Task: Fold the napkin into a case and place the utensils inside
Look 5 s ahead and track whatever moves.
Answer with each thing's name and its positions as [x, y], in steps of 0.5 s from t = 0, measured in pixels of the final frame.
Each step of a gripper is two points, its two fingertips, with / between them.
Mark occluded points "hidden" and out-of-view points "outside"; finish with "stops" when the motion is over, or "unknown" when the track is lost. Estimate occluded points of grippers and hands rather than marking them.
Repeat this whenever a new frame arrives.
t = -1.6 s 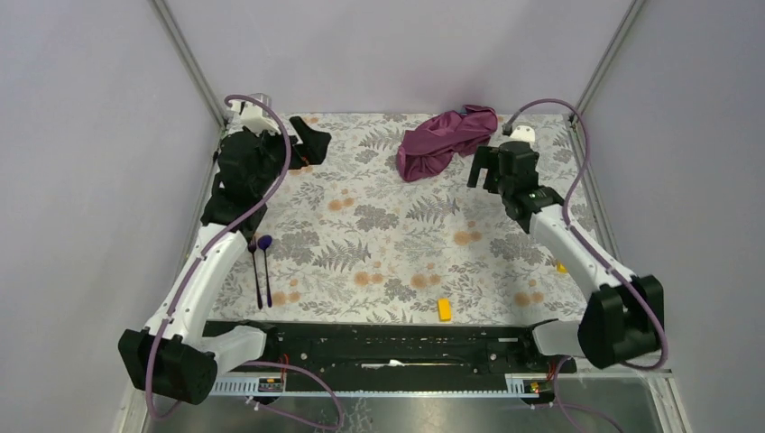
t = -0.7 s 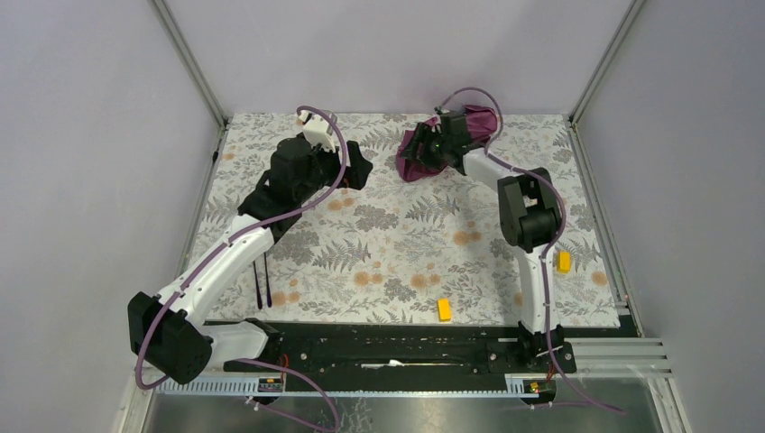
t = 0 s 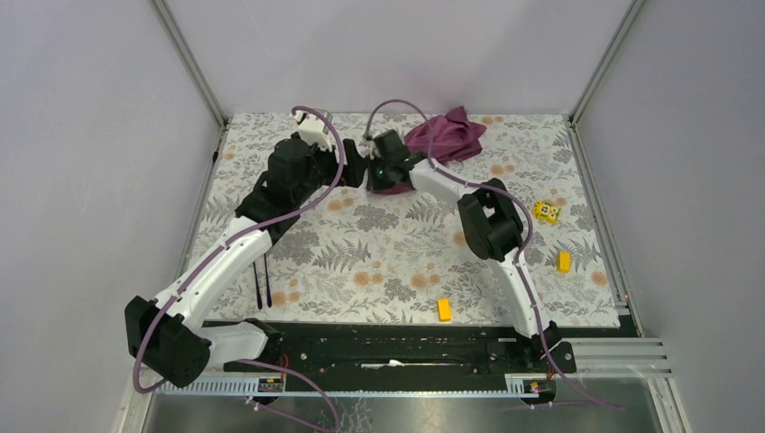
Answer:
purple cloth napkin: [429, 147] [408, 178] [387, 210] [382, 216] [382, 216] [382, 216] [382, 216] [382, 216] [384, 212] [391, 197] [403, 194]
robot's left gripper: [333, 155]/[366, 160] [287, 150]/[324, 143] [319, 219]/[348, 208] [330, 258]/[357, 249] [341, 252]/[363, 245] [347, 247]/[357, 243] [338, 245]/[355, 239] [340, 234]/[367, 226] [353, 234]/[359, 232] [356, 211]/[357, 211] [362, 216]/[379, 211]
robot's right gripper: [369, 188]/[369, 188] [359, 256]/[368, 250] [388, 186]/[411, 182] [386, 177]/[401, 166] [389, 179]/[403, 166] [388, 165]/[405, 153] [387, 164]/[399, 156] [390, 162]/[390, 162] [392, 161]/[392, 161] [423, 124]/[423, 124] [459, 146]/[459, 146]

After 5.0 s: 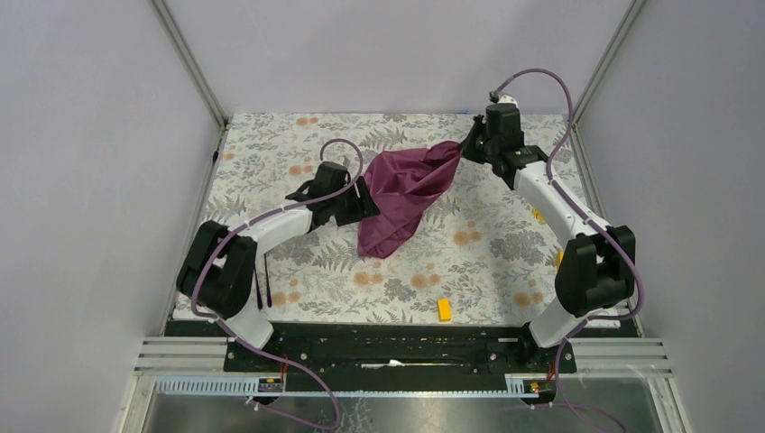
purple cloth napkin: [404, 194] [404, 195] [395, 167] [380, 117] [361, 106] [450, 173] [471, 189] [471, 189] [470, 188] [442, 196] [420, 205]
robot's left gripper: [361, 217]/[379, 211] [357, 234]/[376, 224] [367, 226]/[367, 226] [323, 89]/[323, 89] [347, 103]/[347, 103] [416, 263]/[434, 281] [379, 206]/[405, 202] [360, 200]/[386, 194] [343, 218]/[369, 214] [335, 219]/[363, 216] [338, 221]/[365, 215]
robot's right gripper: [460, 147]/[460, 147] [462, 151]/[462, 151] [462, 149]/[462, 149] [448, 46]/[448, 46] [458, 57]/[458, 57] [509, 168]/[526, 179] [469, 157]/[492, 167] [398, 166]/[408, 168] [382, 174]/[392, 175] [334, 213]/[345, 213] [344, 233]/[363, 229]

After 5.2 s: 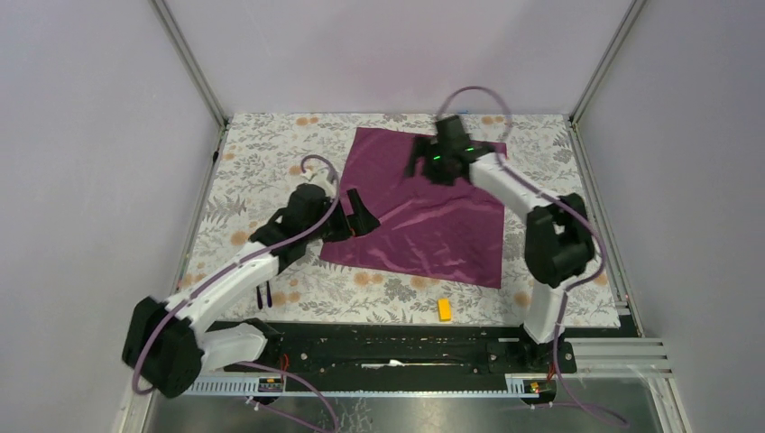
robot's left gripper: [352, 229]/[378, 222] [358, 233]/[384, 226] [335, 216]/[362, 206] [331, 223]/[359, 212] [336, 226]/[363, 216] [339, 231]/[365, 222] [342, 228]/[367, 219] stops
robot's right gripper: [404, 177]/[429, 182] [462, 150]/[483, 161] [467, 144]/[486, 156] [466, 134]/[484, 146] [459, 152]/[488, 164] [495, 231]/[522, 253] [500, 257]/[516, 271] [502, 266]/[514, 276] [504, 266]/[516, 277] [503, 261]/[518, 275] [499, 263]/[512, 276]

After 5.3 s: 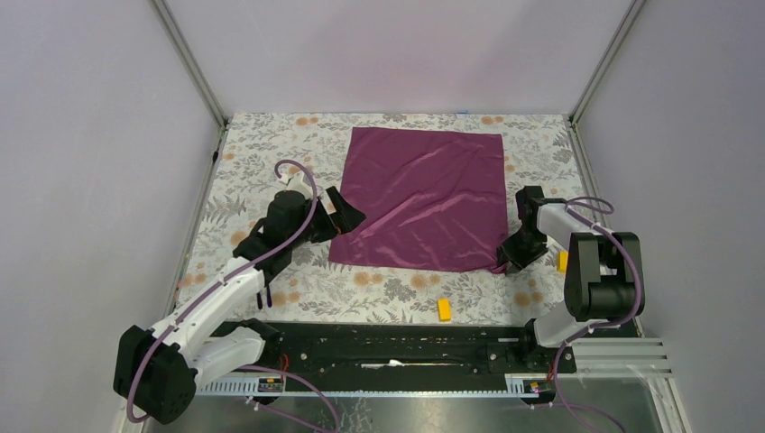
robot's left gripper: [339, 224]/[364, 215] [331, 232]/[357, 219] [321, 256]/[345, 238] [330, 264]/[347, 252] [331, 269]/[348, 257] [335, 266]/[349, 255] [338, 260]/[341, 258] [347, 224]/[347, 224] [331, 138]/[331, 138] [342, 88]/[342, 88] [352, 124]/[352, 124]
robot's right gripper: [501, 266]/[508, 274] [507, 271]/[507, 271] [510, 268]/[510, 268] [512, 267]/[512, 267] [511, 269]/[511, 269] [511, 270]/[511, 270] [508, 269]/[508, 269] [501, 230]/[501, 230] [562, 170]/[562, 170] [546, 126]/[546, 126] [503, 138]/[503, 138]

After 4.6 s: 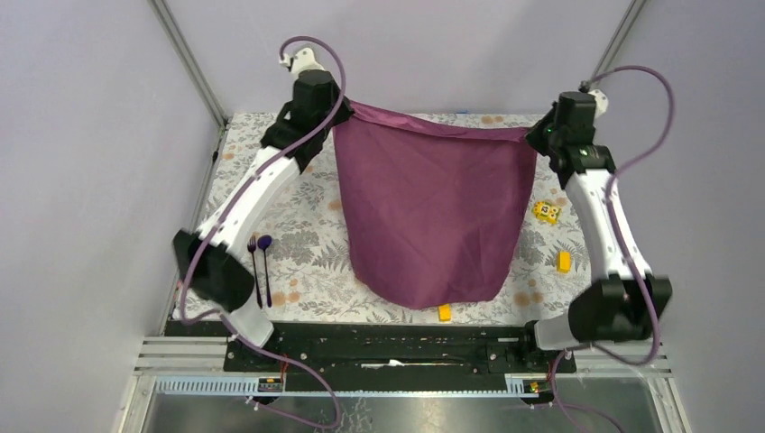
purple cloth napkin: [432, 203] [424, 200] [421, 204] [420, 212] [420, 216] [420, 218] [420, 219] [420, 218] [421, 211] [421, 199] [420, 209]
robot's left gripper: [345, 99]/[345, 99] [356, 137]/[356, 137] [355, 164]/[355, 164] [345, 214]/[345, 214] [347, 230]/[347, 230] [344, 243]/[344, 243] [342, 244]/[342, 244] [342, 243]/[342, 242] [354, 170]/[354, 170] [352, 146]/[352, 146] [347, 187]/[347, 187]
robot's right gripper: [531, 132]/[531, 132] [496, 141]/[496, 141] [491, 169]/[491, 169] [498, 215]/[498, 215] [498, 236]/[498, 236] [501, 242]/[501, 242] [501, 246]/[501, 246] [500, 246]/[500, 246] [500, 168]/[500, 168] [496, 138]/[496, 138] [493, 184]/[493, 184]

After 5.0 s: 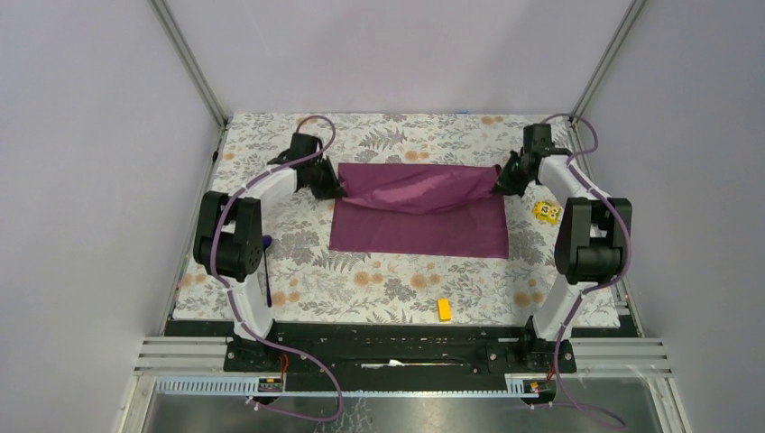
robot's left gripper: [346, 195]/[346, 195] [343, 239]/[343, 239] [340, 243]/[340, 243] [339, 243]/[339, 243] [338, 243]/[341, 241] [322, 234]/[339, 227] [338, 238]/[356, 229] [335, 235]/[358, 226] [325, 237]/[353, 227] [328, 228]/[355, 217] [331, 232]/[358, 221]
robot's right gripper: [493, 191]/[493, 191] [493, 240]/[493, 240] [498, 242]/[498, 242] [498, 244]/[498, 244] [498, 242]/[498, 242] [499, 228]/[519, 238] [481, 230]/[501, 242] [475, 232]/[496, 243] stops

